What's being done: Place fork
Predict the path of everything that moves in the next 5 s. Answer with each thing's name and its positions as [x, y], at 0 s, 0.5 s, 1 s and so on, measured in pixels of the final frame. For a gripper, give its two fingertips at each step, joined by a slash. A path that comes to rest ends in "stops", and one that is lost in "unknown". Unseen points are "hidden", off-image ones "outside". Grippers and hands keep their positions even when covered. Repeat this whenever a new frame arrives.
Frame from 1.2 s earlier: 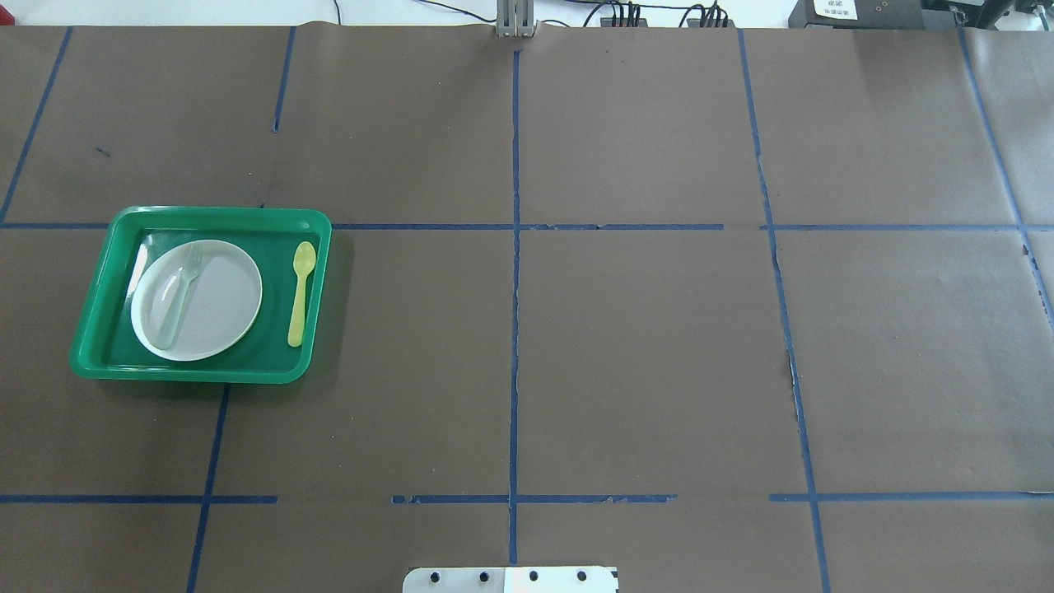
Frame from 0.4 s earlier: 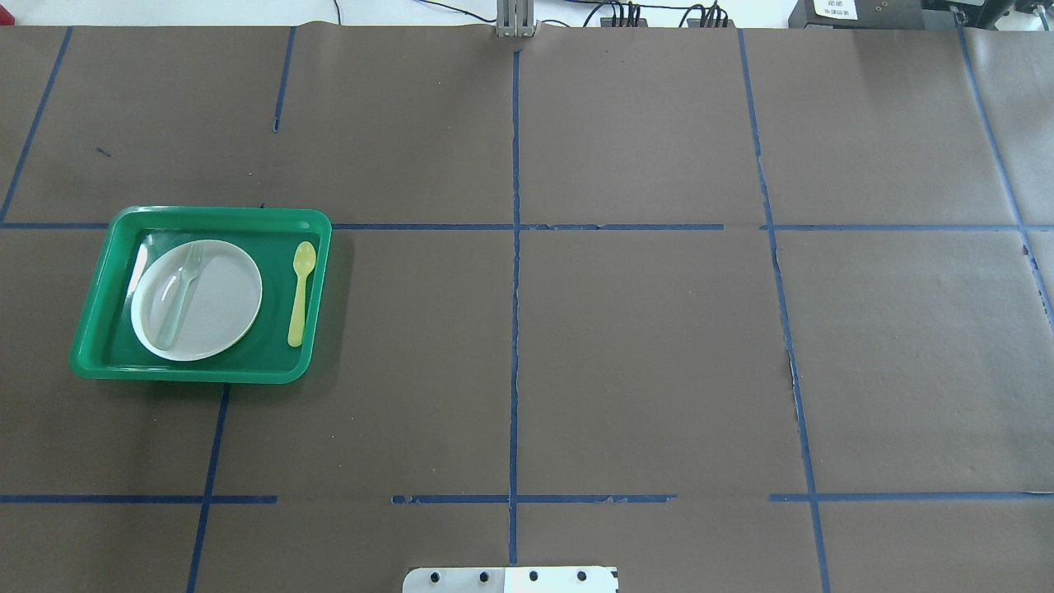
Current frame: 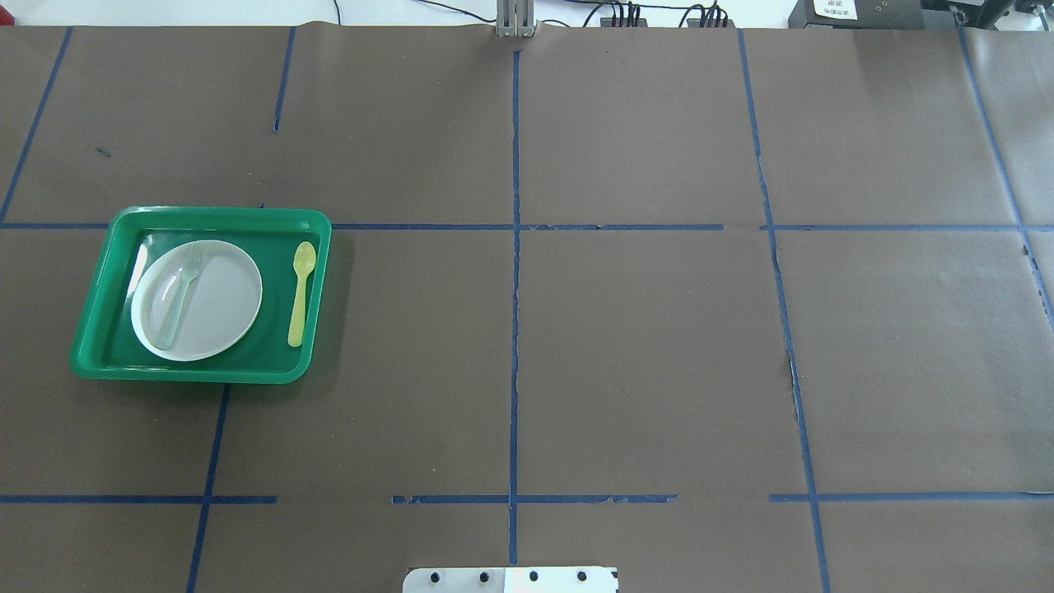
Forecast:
pale translucent plastic fork: [181, 296] [181, 296] [181, 296] [181, 296] [181, 296] [181, 296] [181, 296] [179, 295] [163, 286] [137, 286] [110, 290]
robot's left gripper: outside [67, 265]/[131, 267] [135, 290]/[195, 292] [162, 302]/[219, 304] [165, 303]/[218, 306] [164, 304]/[210, 307] [175, 307]/[197, 309] [175, 307]/[187, 308] [161, 297]/[173, 298] [121, 294]/[133, 295] [103, 298]/[115, 299]

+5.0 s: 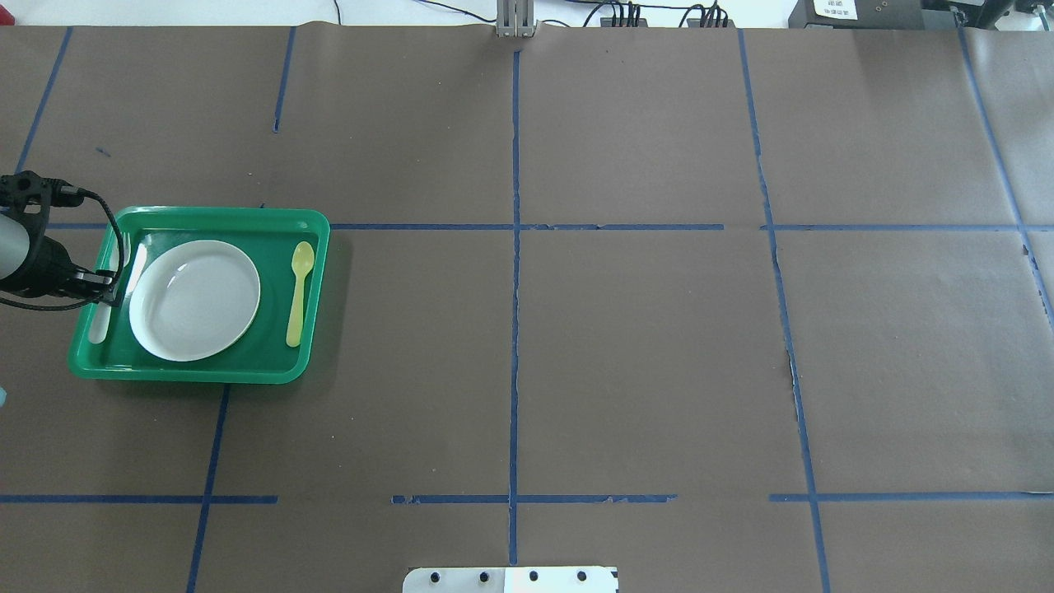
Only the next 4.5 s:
robot's left gripper: [103, 298]/[115, 299] [105, 301]/[118, 301] [102, 300]/[120, 301] [77, 282]/[137, 286] [31, 215]/[98, 219] outside outside outside outside outside

